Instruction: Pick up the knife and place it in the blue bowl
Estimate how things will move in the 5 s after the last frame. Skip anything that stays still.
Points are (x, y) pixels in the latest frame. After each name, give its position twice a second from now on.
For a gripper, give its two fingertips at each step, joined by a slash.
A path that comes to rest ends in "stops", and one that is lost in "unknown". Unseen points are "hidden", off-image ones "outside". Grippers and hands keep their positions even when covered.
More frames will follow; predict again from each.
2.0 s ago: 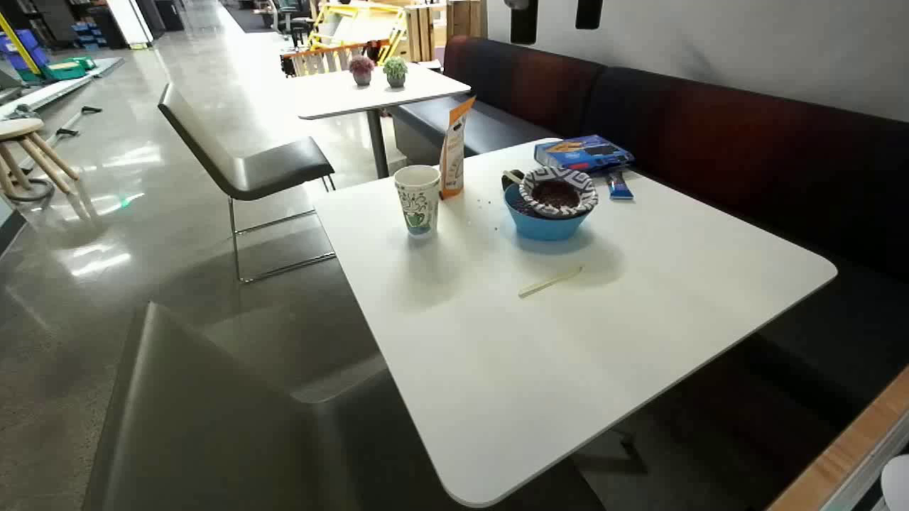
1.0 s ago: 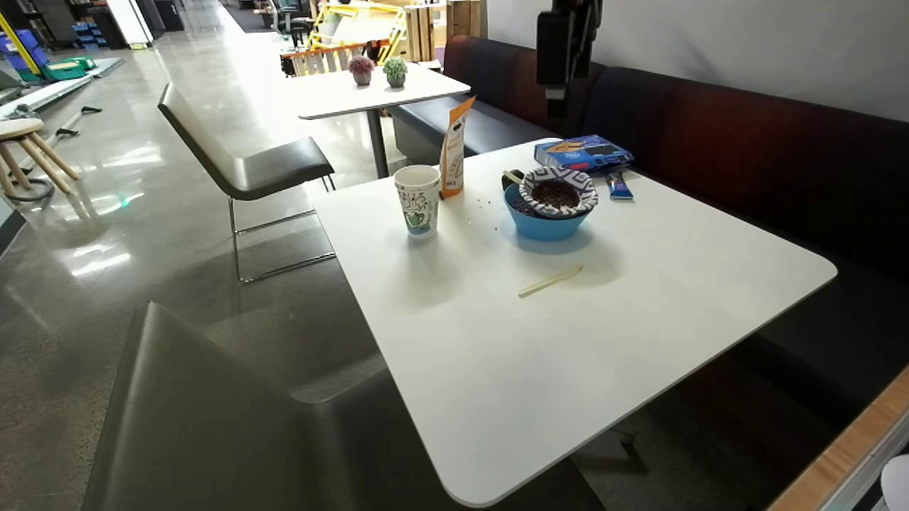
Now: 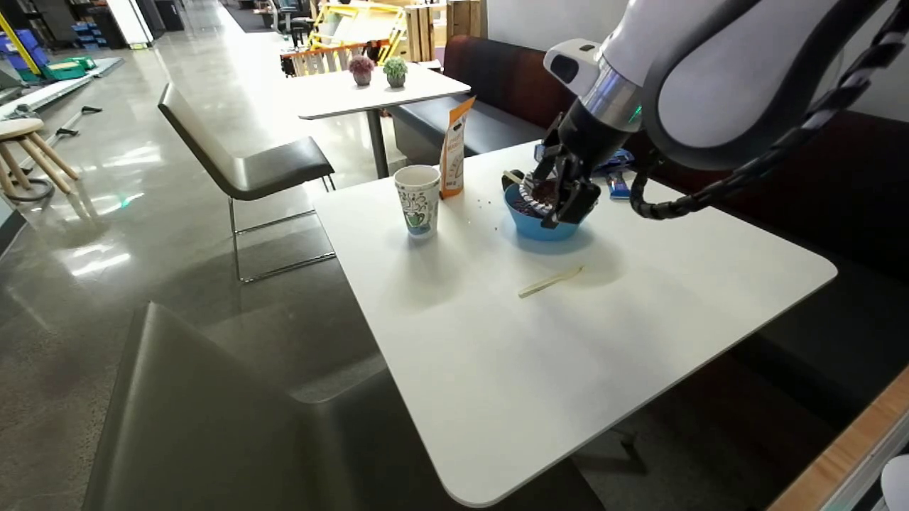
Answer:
pale plastic knife: (551, 281) (551, 281) (551, 281) (551, 281) (551, 281) (552, 281) (550, 276) (520, 224) (490, 173) (481, 156) (481, 157)
gripper: (536, 180)/(545, 225) (534, 183)/(544, 227) (529, 211)/(552, 253) (508, 265)/(539, 307) (515, 264)/(545, 301) (523, 280)/(542, 299) (533, 290)/(538, 294) (490, 264)/(493, 268) (448, 166)/(448, 170) (451, 135)/(451, 139) (458, 135)/(458, 138)

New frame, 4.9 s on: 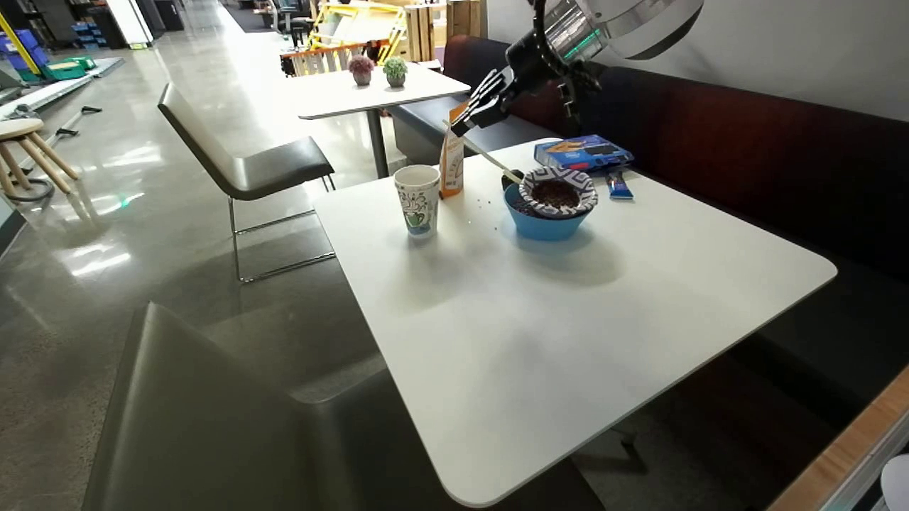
pale plastic knife: (484, 155) (474, 162) (473, 170) (475, 171) (478, 171) (482, 168) (488, 168) (494, 178) (501, 187) (507, 196) (515, 201)
gripper: (456, 132)/(456, 136) (455, 145)/(454, 148) (457, 156)/(456, 159) (459, 154)/(458, 156) (464, 155)/(464, 158) (467, 149)/(467, 152) (472, 149)/(471, 151) (480, 160)/(480, 162) (488, 176)/(487, 178) (492, 185)/(492, 187) (499, 190)/(499, 192)

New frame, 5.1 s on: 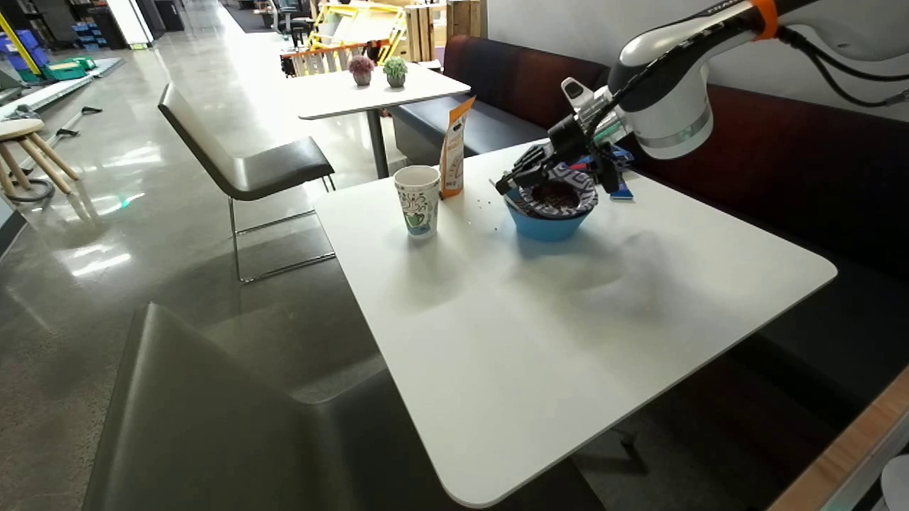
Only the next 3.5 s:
gripper: (499, 191)/(499, 193) (508, 201)/(508, 204) (508, 195)/(509, 202) (491, 169)/(501, 189) (493, 138)/(505, 161) (524, 137)/(535, 157) (586, 162)/(589, 181) unknown

